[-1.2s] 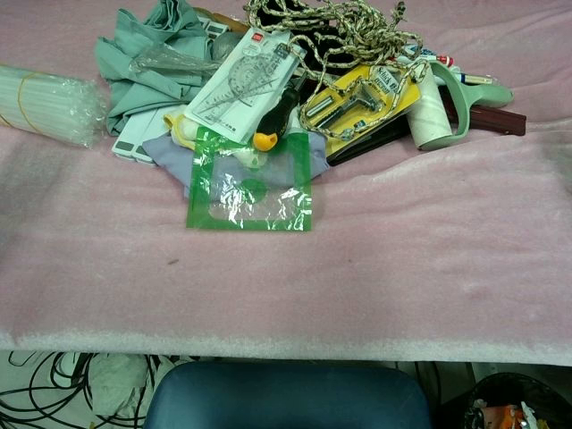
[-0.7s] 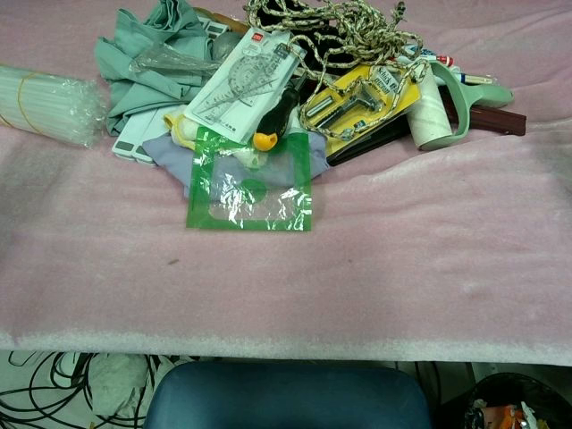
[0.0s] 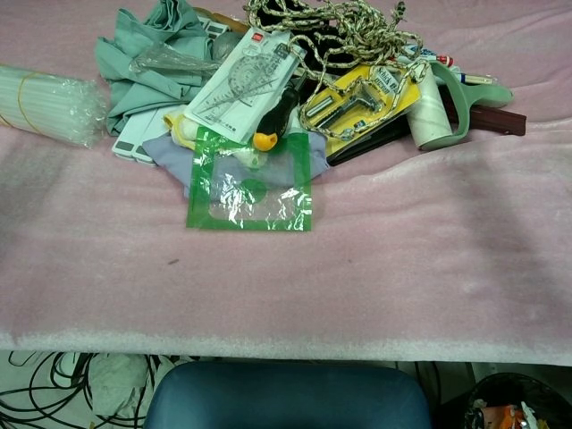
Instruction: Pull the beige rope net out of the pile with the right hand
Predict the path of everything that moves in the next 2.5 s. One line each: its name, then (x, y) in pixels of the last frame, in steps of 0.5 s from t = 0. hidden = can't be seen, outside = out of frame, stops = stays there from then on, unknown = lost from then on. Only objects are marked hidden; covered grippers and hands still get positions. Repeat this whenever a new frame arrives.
beige rope net: (346, 43) (346, 43) (347, 44) (354, 37) (379, 36) (475, 81)

